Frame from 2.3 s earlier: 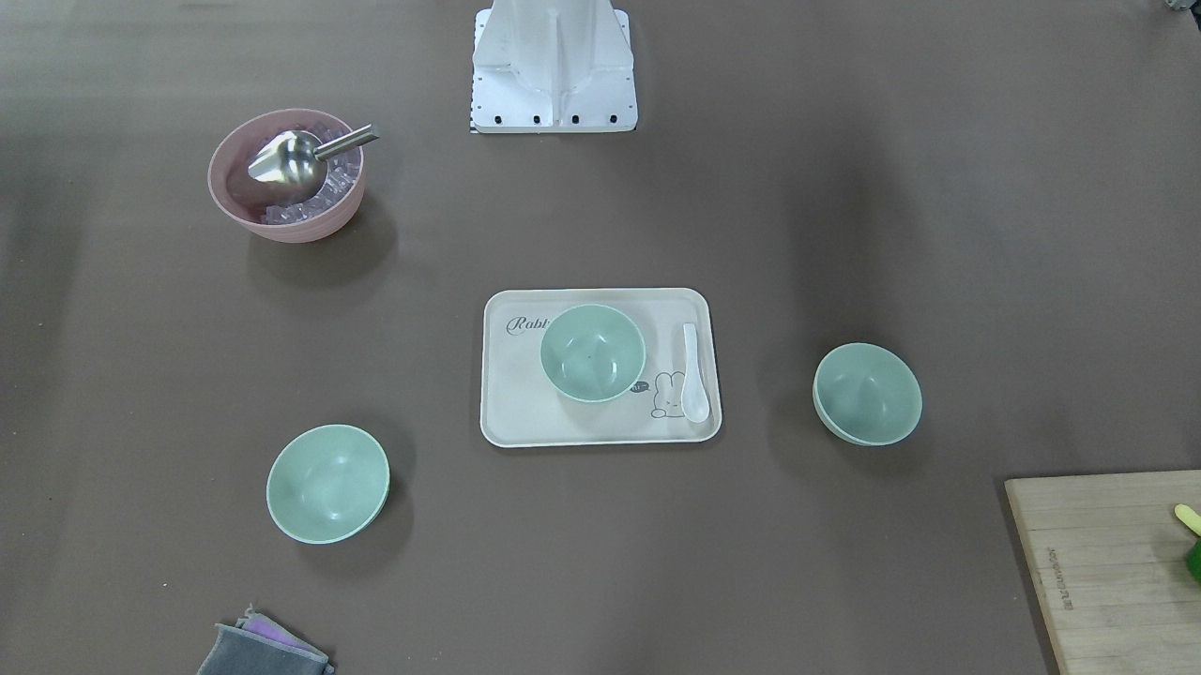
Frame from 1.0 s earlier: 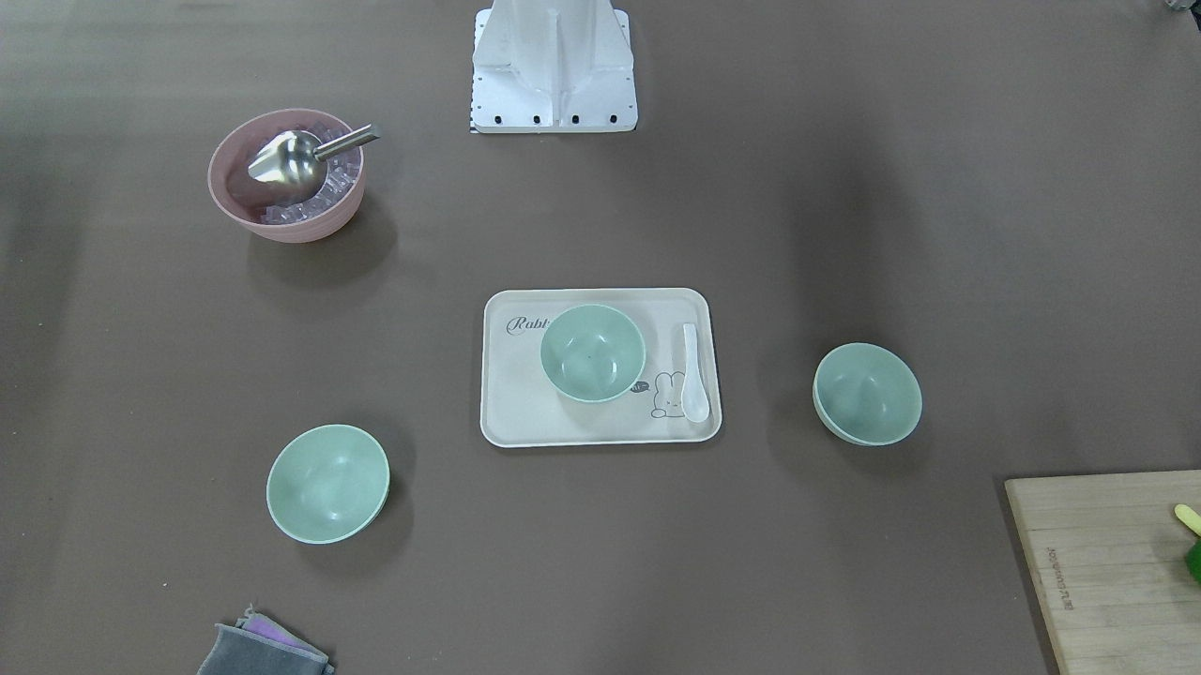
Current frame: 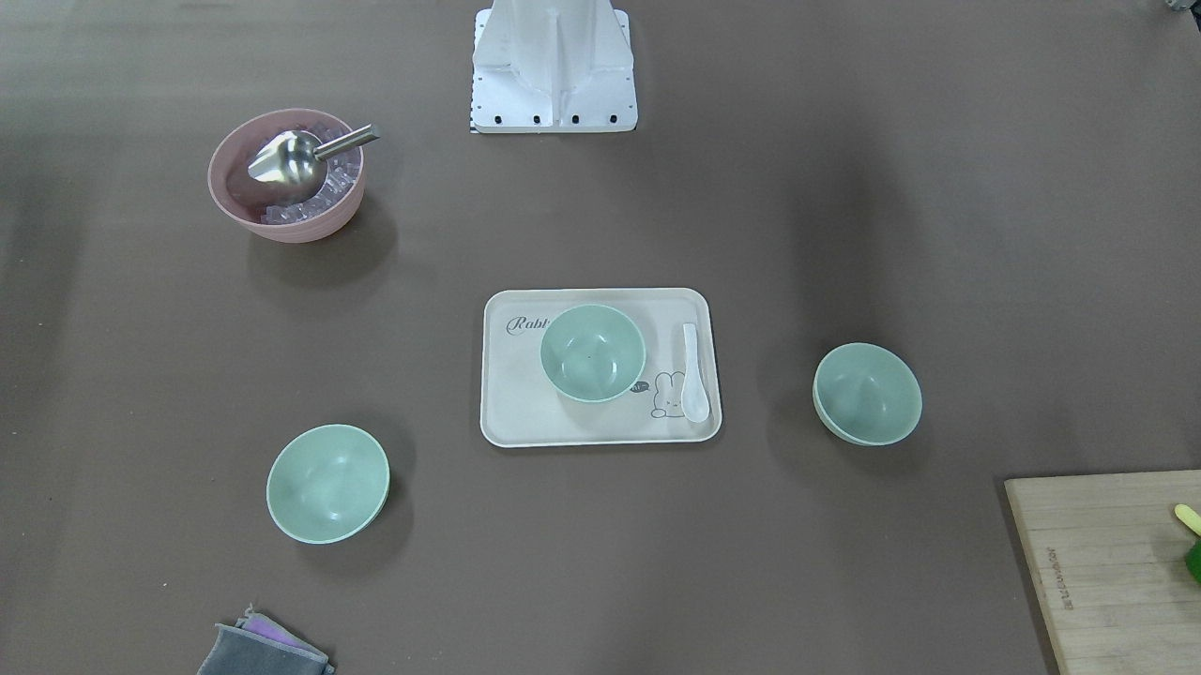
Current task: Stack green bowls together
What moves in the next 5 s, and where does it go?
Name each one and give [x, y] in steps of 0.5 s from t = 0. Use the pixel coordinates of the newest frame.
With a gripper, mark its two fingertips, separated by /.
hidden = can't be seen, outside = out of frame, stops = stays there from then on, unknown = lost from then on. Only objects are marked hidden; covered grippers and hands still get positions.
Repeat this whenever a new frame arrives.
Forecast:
robot's left gripper: outside outside outside outside outside outside outside outside outside/[1138, 304] [1102, 363]/[1035, 362] [1007, 394]/[946, 393]
robot's right gripper: outside outside outside outside outside outside outside outside outside outside [40, 332]/outside

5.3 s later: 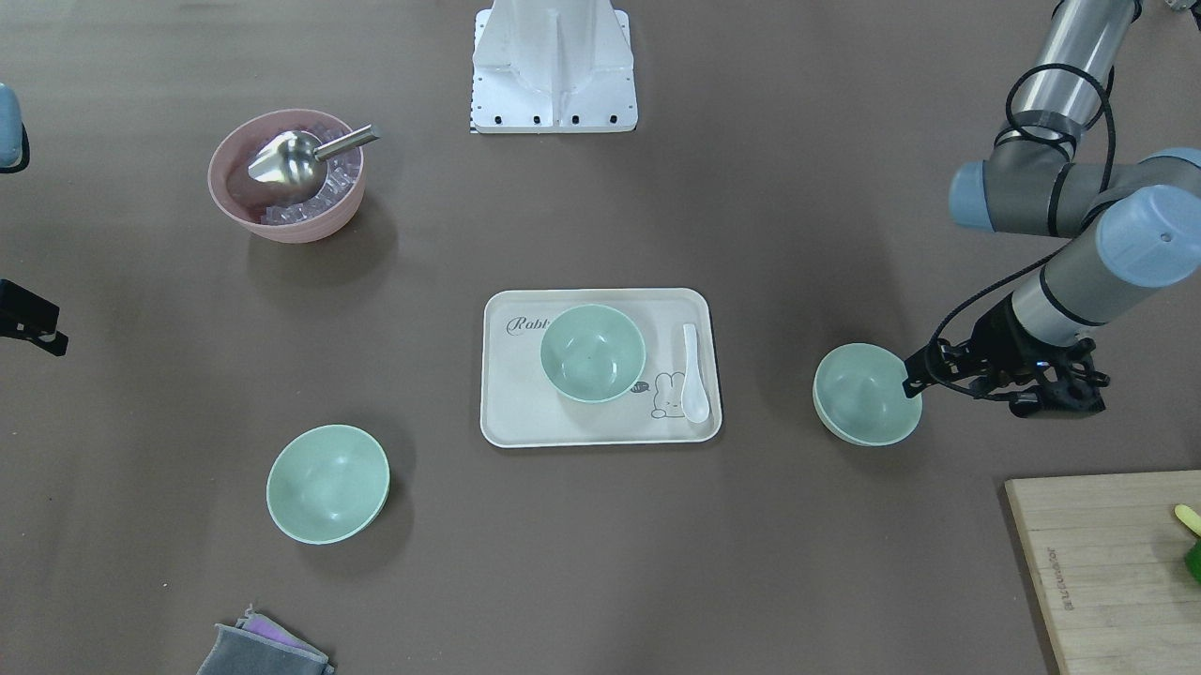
green bowl: [867, 394] [868, 390] [871, 387] [895, 394] [781, 385] [696, 374] [663, 359] [631, 345] [604, 333] [591, 331] [592, 341]
green bowl: [328, 484] [328, 484] [328, 484] [328, 484] [328, 484] [330, 484] [333, 483] [337, 482] [342, 480] [353, 472] [383, 455]
robot's left gripper: [967, 393]/[906, 391] [927, 389]/[874, 386] [907, 394]/[895, 393] [926, 399]/[922, 399] [823, 398]/[819, 398] [722, 370]/[718, 370] [674, 348]/[670, 349] [660, 340]/[657, 340] [651, 337]/[647, 337] [634, 328]/[627, 328] [652, 331]/[625, 332]
robot's right gripper: [63, 348]/outside [102, 368]/[17, 380] [122, 373]/[37, 386] [138, 378]/[53, 391] [204, 406]/[121, 416] [263, 472]/[186, 475] [306, 478]/[231, 480] [327, 473]/[274, 473] [300, 479]/[296, 479] [309, 478]/[305, 478] [328, 470]/[323, 470]

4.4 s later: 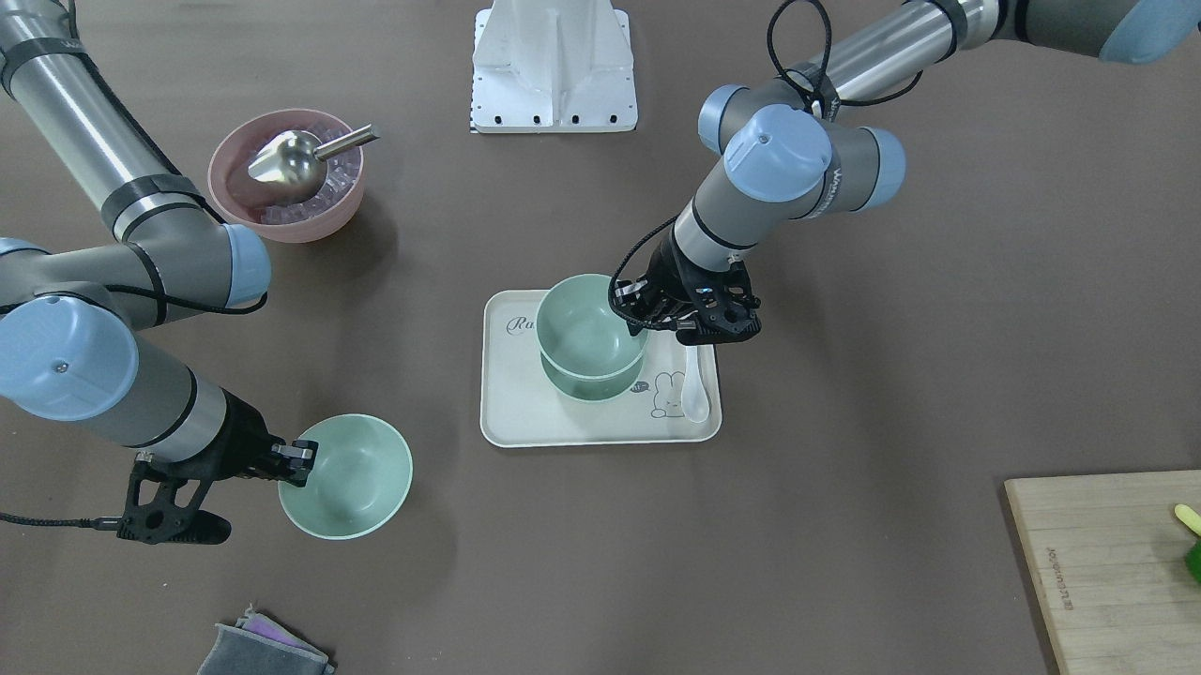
green bowl: [345, 476] [375, 460] [411, 440] [516, 390] [555, 364] [591, 340] stops
robot's left gripper: [635, 330]/[631, 331] [644, 326]/[619, 328] [731, 346]/[672, 349] [848, 371]/[784, 369] [924, 382]/[861, 376] [933, 384]/[871, 379] [940, 385]/[878, 381] [977, 393]/[915, 391] [1154, 406]/[1080, 389] outside/[1189, 369] outside
robot's right gripper: [304, 480]/[300, 479] [323, 472]/[319, 472] [367, 446]/[363, 446] [469, 398]/[465, 398] [519, 366]/[516, 366] [546, 347]/[542, 347] [563, 341]/[531, 342] [510, 331]/[434, 338] [320, 373]/[236, 396] [37, 392]/outside outside

